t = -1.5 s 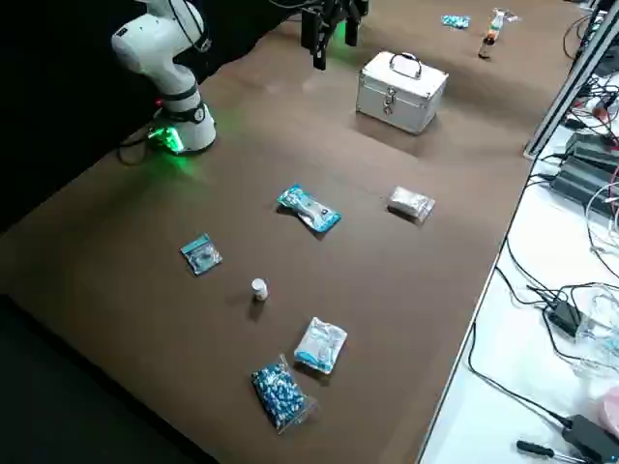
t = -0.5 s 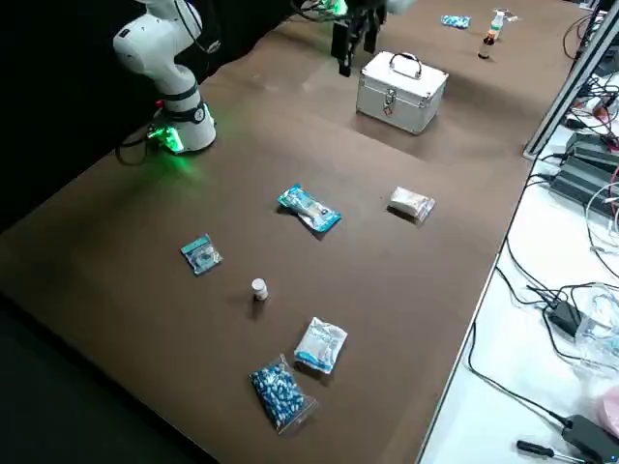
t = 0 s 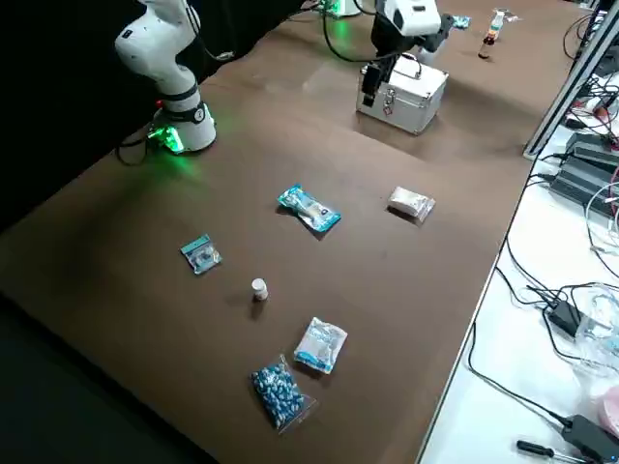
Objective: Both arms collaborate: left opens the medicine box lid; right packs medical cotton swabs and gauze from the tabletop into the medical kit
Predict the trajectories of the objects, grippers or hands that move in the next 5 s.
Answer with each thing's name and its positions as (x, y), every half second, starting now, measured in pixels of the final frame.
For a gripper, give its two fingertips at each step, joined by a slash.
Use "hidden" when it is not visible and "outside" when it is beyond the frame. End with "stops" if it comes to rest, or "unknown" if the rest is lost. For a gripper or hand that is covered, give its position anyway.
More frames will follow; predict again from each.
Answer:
robot's left gripper: outside outside (424, 9)/(434, 6) (411, 42)/(421, 38) (406, 59)/(414, 53) (408, 59)/(415, 54) (408, 60)/(414, 56) stops
robot's right gripper: (368, 110)/(381, 87) (378, 121)/(379, 93) (390, 124)/(380, 94) (393, 129)/(375, 102) (394, 122)/(370, 101) (394, 119)/(369, 103) (396, 107)/(371, 95) (398, 102)/(373, 92) (396, 105)/(372, 96) (392, 108)/(368, 98) (391, 108)/(373, 100)

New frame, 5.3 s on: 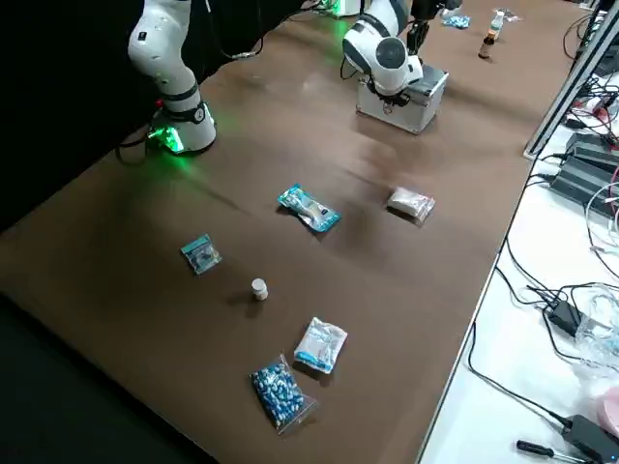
silver medicine box: (401, 92) (402, 90) (403, 88) (404, 85) (405, 81) (406, 79) (407, 78) (408, 76) stops
robot's left gripper: (410, 59)/(411, 58) (412, 53)/(414, 52) (415, 46)/(417, 45) (419, 40)/(420, 38) (422, 33)/(424, 32) (425, 32)/(426, 30) (425, 31)/(427, 30) (434, 27)/(439, 23) (451, 7)/outside outside outside
robot's right gripper: (390, 107)/(378, 102) (390, 107)/(381, 103) (388, 107)/(381, 104) (388, 107)/(381, 104) (388, 107)/(381, 104) (388, 107)/(381, 104) (388, 106)/(382, 104) (388, 106)/(381, 103) (388, 106)/(381, 103) (388, 106)/(381, 103) (387, 99)/(369, 91)

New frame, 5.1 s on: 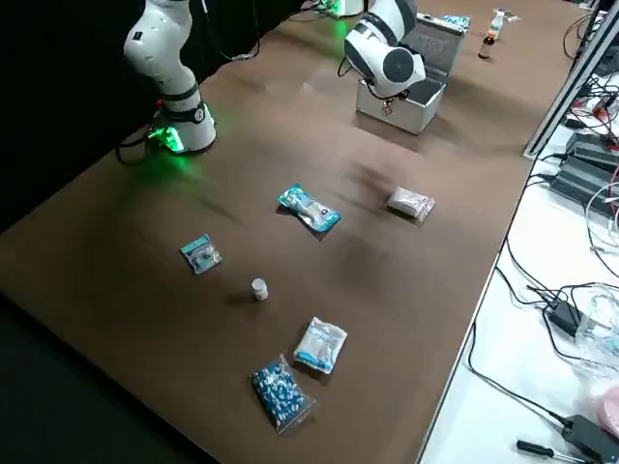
robot's right gripper: (388, 97)/(369, 88) (398, 117)/(371, 100) (407, 133)/(382, 109) (396, 132)/(379, 97) (373, 132)/(376, 95) (349, 148)/(361, 117) (331, 189)/(347, 162) (307, 216)/(325, 193) (297, 215)/(314, 195) (301, 220)/(315, 204) (302, 223)/(315, 208)

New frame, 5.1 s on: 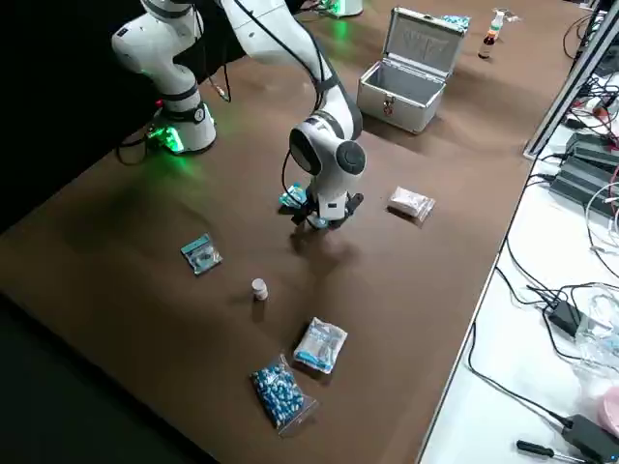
blue cotton swab packet: (309, 209) (327, 190) (346, 172) (401, 101) (406, 80) (407, 61) hidden hidden hidden hidden hidden
robot's right gripper: (303, 222)/(315, 208) (315, 206)/(319, 203) (345, 183)/(347, 180) (398, 107)/(401, 105) (408, 66)/(410, 64) (403, 67)/(405, 65) (397, 85)/(406, 77) (413, 109)/(429, 95) (407, 166)/(421, 147) (400, 206)/(414, 185) (401, 209)/(413, 188)

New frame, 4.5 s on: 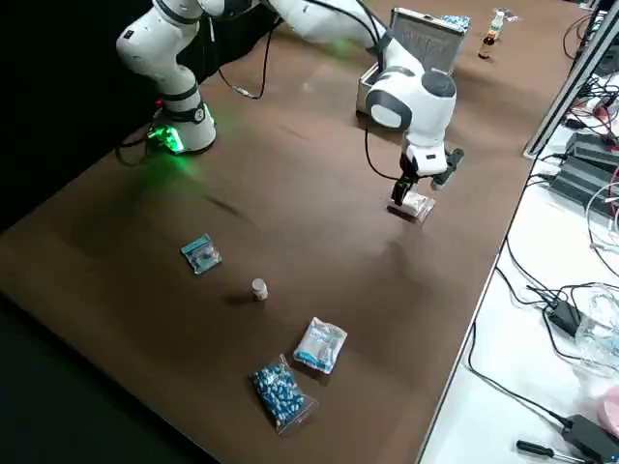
white gauze packet: (411, 203) (412, 203) (412, 203) (414, 196) (421, 162) (427, 128) (426, 104) (412, 96) (403, 92) stops
robot's right gripper: (400, 206)/(414, 185) (401, 209)/(413, 189) (401, 213)/(412, 194) (404, 210)/(411, 198) (409, 197)/(416, 186) (417, 151)/(425, 140) (410, 91)/(420, 80) (396, 84)/(404, 75) (392, 91)/(405, 76) (408, 95)/(425, 78) (411, 114)/(432, 94)

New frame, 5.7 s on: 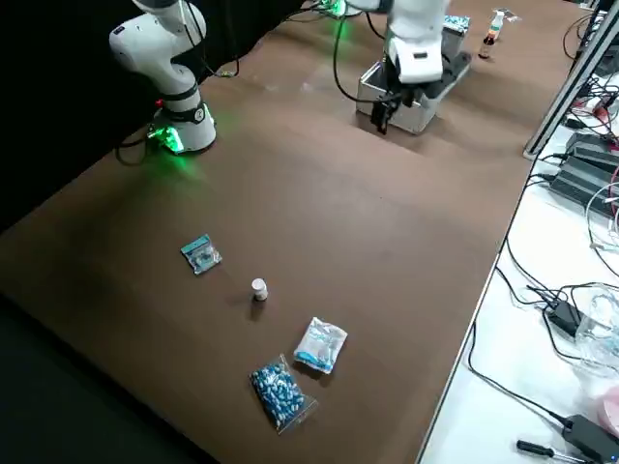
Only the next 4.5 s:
robot's right gripper: (381, 135)/(404, 109) (372, 100)/(396, 74) (366, 86)/(390, 63) (348, 81)/(369, 59) (340, 74)/(360, 52) stops

